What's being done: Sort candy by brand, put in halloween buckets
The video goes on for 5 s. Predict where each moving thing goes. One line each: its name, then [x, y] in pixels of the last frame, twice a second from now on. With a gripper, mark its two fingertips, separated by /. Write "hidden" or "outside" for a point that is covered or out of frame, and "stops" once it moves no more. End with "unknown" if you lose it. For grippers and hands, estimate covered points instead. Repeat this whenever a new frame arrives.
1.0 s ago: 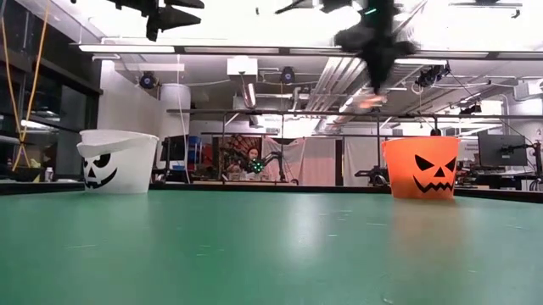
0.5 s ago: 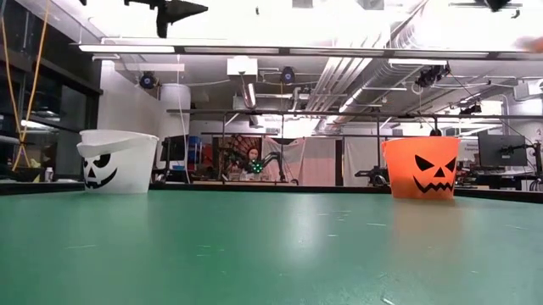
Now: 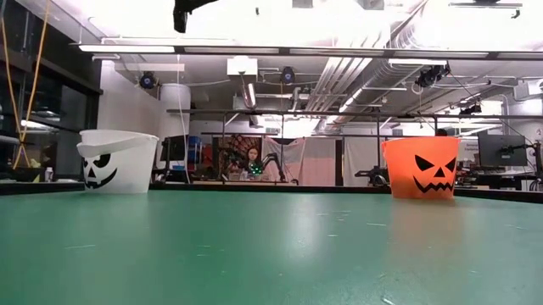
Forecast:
robot's left gripper: outside outside outside outside [169, 46]/[169, 46] [166, 67]/[166, 67] [165, 69]/[165, 69] [157, 97]/[157, 97] [146, 91]/[146, 90] [143, 64]/[143, 64] [143, 66]/[143, 66]
robot's right gripper: outside outside outside outside [464, 10]/[464, 11] [445, 21]/[445, 21] [411, 50]/[411, 50] [416, 114]/[416, 114] [419, 140]/[419, 140] [433, 53]/[433, 53] [437, 55]/[437, 55]

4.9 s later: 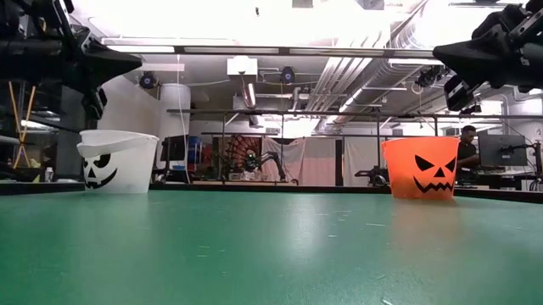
robot's left gripper: [143, 65]/[143, 65] [143, 66]/[143, 66] [134, 68]/[134, 68] stops
robot's right gripper: [437, 53]/[437, 53] [435, 72]/[435, 72] stops

